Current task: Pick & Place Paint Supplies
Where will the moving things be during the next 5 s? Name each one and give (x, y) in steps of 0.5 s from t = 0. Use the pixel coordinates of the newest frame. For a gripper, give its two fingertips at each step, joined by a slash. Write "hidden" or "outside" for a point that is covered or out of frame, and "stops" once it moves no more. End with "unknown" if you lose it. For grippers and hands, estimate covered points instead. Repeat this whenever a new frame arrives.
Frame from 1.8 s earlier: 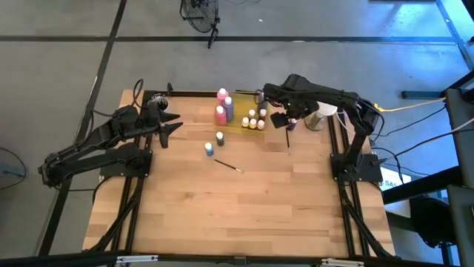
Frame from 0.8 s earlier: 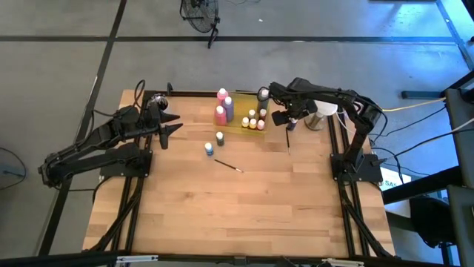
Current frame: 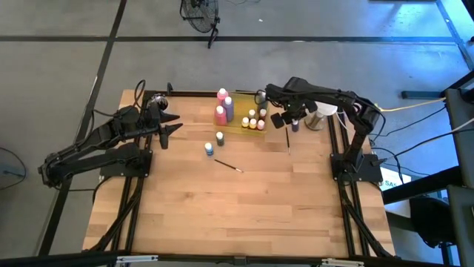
robot's right gripper: (292, 123)/(297, 120) (273, 121)/(278, 118) (246, 106)/(250, 103) (251, 98)/(255, 96) (251, 100)/(255, 98) (251, 102)/(255, 99) (252, 105)/(256, 102) (252, 106)/(256, 103) (251, 106)/(257, 103) (246, 106)/(252, 101) (259, 139)/(264, 133)

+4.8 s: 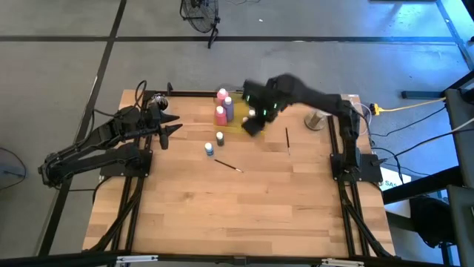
thin black paintbrush: (287, 141) hidden hidden hidden hidden hidden hidden hidden hidden (250, 146) (246, 147)
robot's left gripper: (180, 118)/(183, 125) (180, 118)/(183, 125) (180, 118)/(183, 125) (180, 118)/(183, 125) (180, 118)/(183, 125) (180, 118)/(183, 125) (180, 118)/(183, 125) (184, 122)/(185, 130) (187, 148)/(187, 154) (217, 146)/(218, 149) (235, 154)/(235, 156)
robot's right gripper: (254, 125)/(260, 120) (283, 147)/(287, 140) (293, 149)/(300, 146) (289, 150)/(295, 148) (288, 154)/(294, 152) (290, 156)/(291, 155) (292, 154)/(292, 154) (289, 154)/(289, 154) (269, 162)/(270, 162) (262, 158)/(262, 158) (258, 160)/(258, 160)

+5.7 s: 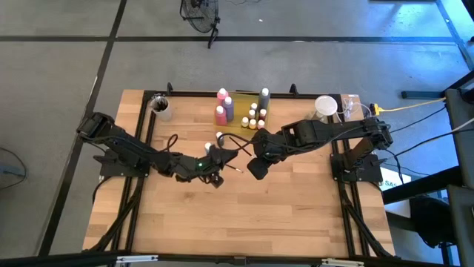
thin black paintbrush: (241, 148) (240, 148) (240, 149) (239, 148) (221, 131) (185, 104) (162, 89) (157, 90) (156, 91) (157, 93) (160, 97)
robot's left gripper: (238, 152)/(238, 154) (238, 147)/(238, 149) (239, 143)/(238, 146) (238, 143)/(238, 144) (223, 128)/(223, 128) (193, 97)/(193, 98) (165, 88)/(165, 88) (161, 92)/(162, 92) (160, 97)/(160, 97) stops
robot's right gripper: (257, 160)/(257, 160) (255, 162)/(255, 162) (255, 162)/(255, 162) (254, 162)/(254, 162) (255, 162)/(259, 156) (259, 146)/(263, 136) (262, 144)/(265, 134) (265, 140)/(267, 130) stops

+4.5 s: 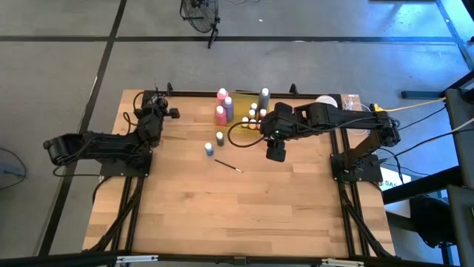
thin black paintbrush: (157, 93) (160, 97) (159, 102) hidden (159, 104) stops
small blue paint bottle: (209, 149) (209, 149) (209, 149) (209, 149) (209, 149) (209, 149) (209, 149) (209, 149) (209, 149) (208, 148) (213, 136)
robot's left gripper: (160, 98)/(161, 98) (160, 99)/(162, 99) (159, 98)/(164, 98) (167, 89)/(173, 91) (205, 131)/(207, 137) (207, 139)/(207, 145) (203, 135)/(206, 144) (205, 139)/(209, 151) (207, 138)/(211, 150) (209, 141)/(212, 149) (208, 142)/(210, 147)
robot's right gripper: (265, 140)/(267, 130) (265, 140)/(267, 130) (265, 140)/(267, 130) (265, 140)/(267, 129) (267, 153)/(269, 142) (268, 161)/(269, 150) stops

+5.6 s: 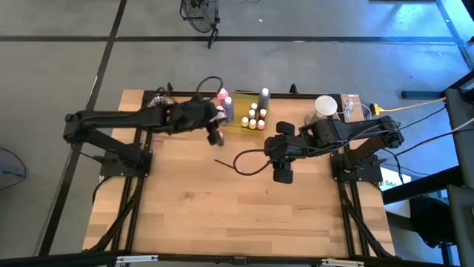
small blue paint bottle: (220, 118) (235, 120) (235, 118) (234, 119) (233, 120) hidden hidden (230, 121) stops
robot's left gripper: (222, 113)/(225, 118) (236, 115)/(238, 120) (236, 113)/(238, 118) (237, 115)/(240, 119) (236, 115)/(238, 120) (236, 115)/(239, 121) (240, 111)/(243, 117) (222, 128)/(223, 134) (218, 134)/(220, 139) (221, 132)/(224, 139) (218, 131)/(224, 140)
robot's right gripper: (268, 162)/(269, 151) (269, 166)/(270, 155) (269, 166)/(270, 154) (269, 166)/(270, 154) (269, 166)/(270, 154) (269, 166)/(270, 154) (269, 166)/(270, 154) (270, 166)/(270, 155) (270, 170)/(271, 159) (271, 175)/(272, 163) (271, 176)/(272, 165)

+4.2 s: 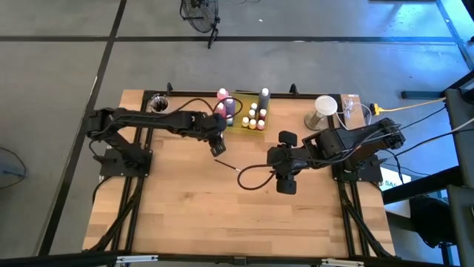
small dark green paint bottle: (220, 139) (220, 139) (220, 139) (220, 139) (220, 138) (220, 130) (221, 121) (221, 119) hidden hidden hidden
robot's left gripper: (218, 134)/(221, 138) (220, 131)/(224, 139) (218, 131)/(223, 140) (217, 132)/(223, 141) (219, 134)/(221, 138) (219, 130)/(222, 136) (214, 114)/(217, 118) (216, 112)/(219, 117) (217, 115)/(220, 120) (218, 120)/(222, 127) (213, 117)/(220, 126)

